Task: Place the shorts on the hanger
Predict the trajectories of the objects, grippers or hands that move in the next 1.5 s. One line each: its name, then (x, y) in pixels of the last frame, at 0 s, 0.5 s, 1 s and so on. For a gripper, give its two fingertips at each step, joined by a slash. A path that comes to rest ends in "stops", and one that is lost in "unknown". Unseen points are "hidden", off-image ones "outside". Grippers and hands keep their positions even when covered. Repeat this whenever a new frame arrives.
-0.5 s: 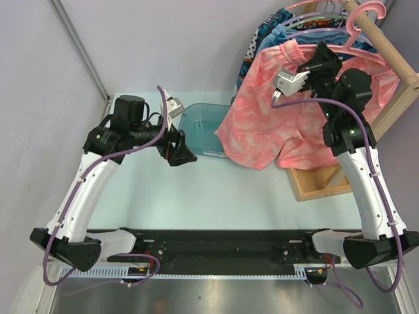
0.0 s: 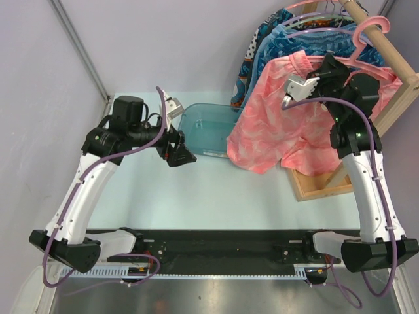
robot's left gripper: (185, 141)/(196, 158) (185, 143)/(196, 159) (170, 136)/(183, 146) (152, 152)/(168, 161)
robot's right gripper: (326, 57)/(326, 55) (321, 74)/(329, 54) (283, 118)/(294, 91) (272, 155)/(291, 133)

